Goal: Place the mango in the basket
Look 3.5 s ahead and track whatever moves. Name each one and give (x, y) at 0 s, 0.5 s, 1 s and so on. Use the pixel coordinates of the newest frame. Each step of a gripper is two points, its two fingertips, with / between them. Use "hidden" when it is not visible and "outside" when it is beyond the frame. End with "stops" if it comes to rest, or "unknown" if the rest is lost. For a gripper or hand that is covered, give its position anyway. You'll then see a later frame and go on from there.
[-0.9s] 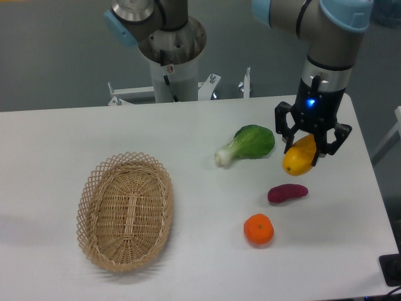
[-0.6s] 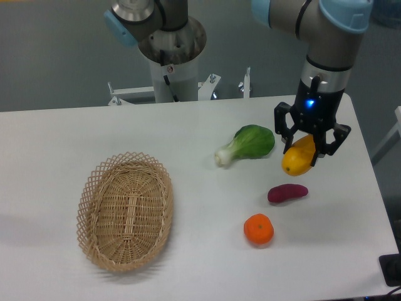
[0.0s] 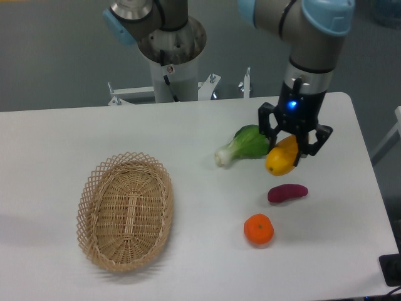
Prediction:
yellow mango: (284, 156) (235, 171) (171, 203) (155, 212) (140, 221) (128, 228) stops
gripper: (297, 161)/(275, 151) (246, 176)/(223, 167) (182, 208)/(161, 202) (144, 225)/(126, 217) (139, 228)/(109, 213) (142, 235)/(109, 221) (203, 230)/(163, 219) (258, 196)/(219, 181)

